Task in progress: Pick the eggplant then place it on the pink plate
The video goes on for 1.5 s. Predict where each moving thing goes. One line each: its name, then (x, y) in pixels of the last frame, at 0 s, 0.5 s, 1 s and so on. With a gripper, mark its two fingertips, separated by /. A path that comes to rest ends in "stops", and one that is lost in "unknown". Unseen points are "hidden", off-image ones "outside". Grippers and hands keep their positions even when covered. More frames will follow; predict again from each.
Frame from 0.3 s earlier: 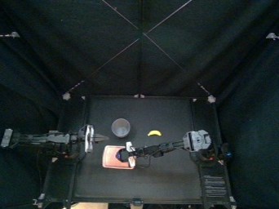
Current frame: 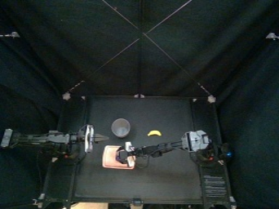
purple eggplant: (121, 156) (123, 160) (121, 163) (119, 164)
right gripper: (117, 151)/(116, 160) (125, 143)/(125, 154) (138, 140)/(139, 151) (157, 138)/(157, 149)

